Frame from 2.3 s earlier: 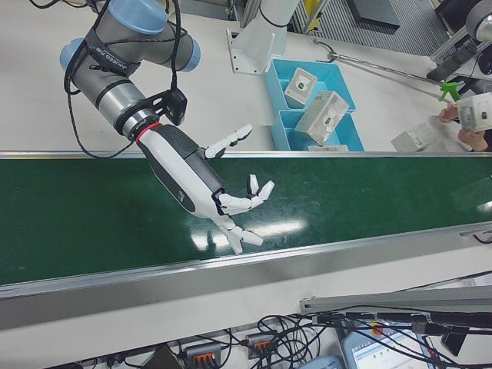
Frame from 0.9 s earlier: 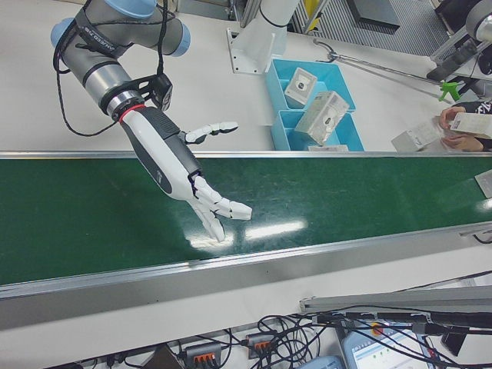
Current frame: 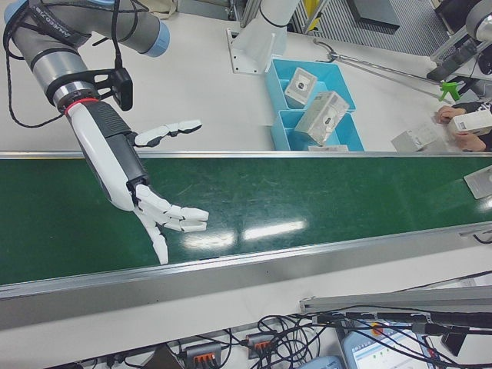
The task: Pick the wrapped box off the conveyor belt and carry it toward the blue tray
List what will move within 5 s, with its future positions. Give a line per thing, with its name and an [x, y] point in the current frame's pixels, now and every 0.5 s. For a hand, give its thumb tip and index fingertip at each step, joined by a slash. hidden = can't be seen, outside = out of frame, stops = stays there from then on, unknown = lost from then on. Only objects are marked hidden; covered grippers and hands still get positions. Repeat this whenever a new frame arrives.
large plastic-wrapped box: [486, 181] [484, 179] [482, 179] [479, 178] [477, 178] [472, 178] [466, 178] [462, 178] [457, 178] [452, 178] [443, 178]
small white wrapped box: [473, 124] [459, 127] [461, 126] [466, 123] [472, 121] [469, 119] [464, 117] [463, 117] [463, 119] [461, 120] [453, 122]
white five-fingered robot hand: [201, 123]/[208, 215] [198, 122]/[202, 217] [201, 114]/[207, 212] [205, 103]/[215, 207] [210, 92]/[223, 201] [205, 83]/[218, 198] [197, 76]/[208, 196] [220, 88]/[234, 192] [253, 107]/[271, 188] [285, 125]/[307, 184] [303, 130]/[328, 181]
human hand on the left: [448, 115]/[440, 122] [450, 112]/[439, 118] [452, 112]/[441, 120] [453, 114]/[445, 123] [455, 115]/[448, 126] [456, 112]/[448, 121] [458, 107]/[448, 113] [461, 106]/[449, 110] [464, 106]/[451, 109] [464, 106]/[450, 109] [446, 112]/[435, 119]
human hand on the right: [459, 135]/[450, 138] [464, 131]/[454, 134] [465, 130]/[454, 132] [466, 129]/[453, 129] [466, 128]/[453, 126] [470, 126]/[457, 127] [475, 124]/[463, 129] [478, 124]/[465, 129] [479, 125]/[465, 127] [478, 127]/[463, 127] [464, 136]/[446, 138]

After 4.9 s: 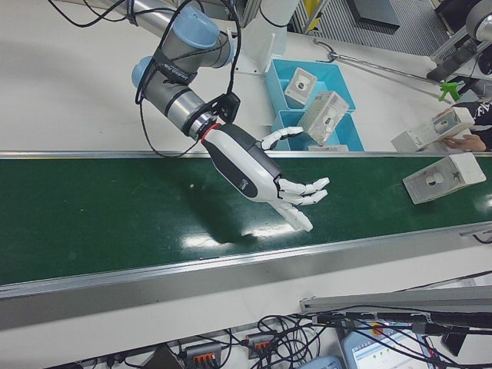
large plastic-wrapped box: [444, 178] [438, 178] [432, 178] [425, 178] [419, 178] [410, 179] [400, 179] [393, 180] [386, 180] [377, 180] [367, 181]
small white wrapped box: [453, 122] [452, 122] [451, 122] [450, 121] [465, 114] [459, 120] [453, 124] [456, 119] [454, 121] stops
white five-fingered robot hand: [303, 130]/[328, 180] [301, 133]/[326, 186] [298, 136]/[323, 192] [296, 139]/[321, 197] [295, 138]/[320, 198] [294, 139]/[318, 200] [293, 139]/[317, 201] [295, 140]/[319, 200] [297, 144]/[321, 201] [295, 147]/[315, 205] [289, 150]/[304, 210]
human hand on the left: [446, 112]/[434, 119] [449, 111]/[436, 118] [451, 111]/[438, 118] [454, 110]/[440, 117] [454, 112]/[447, 114] [452, 113]/[446, 115] [456, 110]/[448, 112] [463, 105]/[452, 107] [457, 108]/[445, 112] [455, 108]/[443, 112] [457, 105]/[447, 108]
human hand on the right: [464, 136]/[446, 138] [465, 135]/[447, 137] [466, 134]/[447, 136] [467, 133]/[448, 135] [481, 131]/[464, 126] [474, 132]/[456, 131] [473, 133]/[454, 132] [483, 133]/[465, 128] [475, 135]/[455, 134] [474, 135]/[456, 134] [480, 134]/[464, 129]

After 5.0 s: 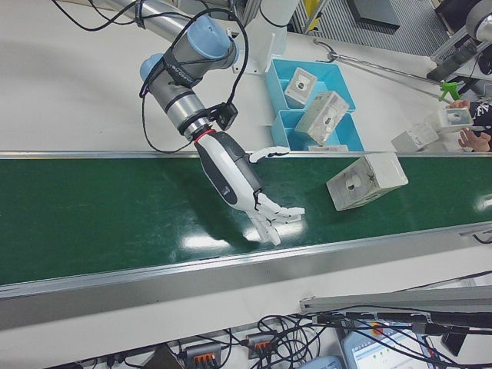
large plastic-wrapped box: [367, 181] [355, 181] [347, 182] [339, 182] [328, 182] [317, 182] [308, 182] [304, 180] [311, 171] [326, 158] [336, 138]
small white wrapped box: [451, 120] [449, 128] [451, 126] [453, 123] [454, 122] [454, 122] [454, 123] [454, 125] [452, 127] [448, 130] [455, 127]
white five-fingered robot hand: [289, 150]/[304, 211] [296, 147]/[312, 212] [296, 146]/[313, 211] [297, 146]/[315, 210] [296, 145]/[315, 208] [296, 145]/[314, 205] [294, 146]/[314, 205] [291, 152]/[316, 210] [297, 147]/[324, 199] [311, 136]/[338, 176] [326, 116]/[354, 157]
human hand on the left: [457, 105]/[447, 108] [444, 113]/[432, 118] [447, 111]/[436, 115] [449, 109]/[440, 113] [449, 109]/[439, 114] [447, 110]/[436, 117] [446, 111]/[434, 119] [447, 111]/[434, 118] [447, 112]/[435, 117] stops
human hand on the right: [480, 134]/[464, 129] [471, 136]/[454, 137] [473, 135]/[457, 134] [476, 134]/[460, 132] [473, 133]/[457, 132] [467, 133]/[449, 135] [464, 133]/[445, 136] [466, 132]/[448, 134] [467, 133]/[449, 135] [467, 134]/[448, 138] [470, 134]/[455, 139]

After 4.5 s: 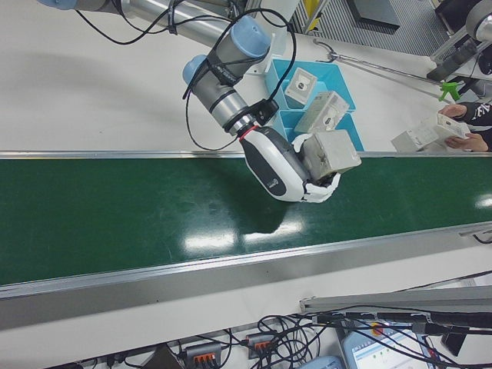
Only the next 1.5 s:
large plastic-wrapped box: [327, 157] [337, 137] [346, 118] [354, 102]
small white wrapped box: [448, 130] [455, 127] [462, 124] [467, 121]
white five-fingered robot hand: [311, 135]/[339, 175] [327, 115]/[355, 156] [343, 95]/[370, 137] [356, 79]/[383, 121]
human hand on the right: [467, 135]/[448, 138] [470, 134]/[455, 139] [474, 133]/[462, 139] [477, 132]/[468, 139]

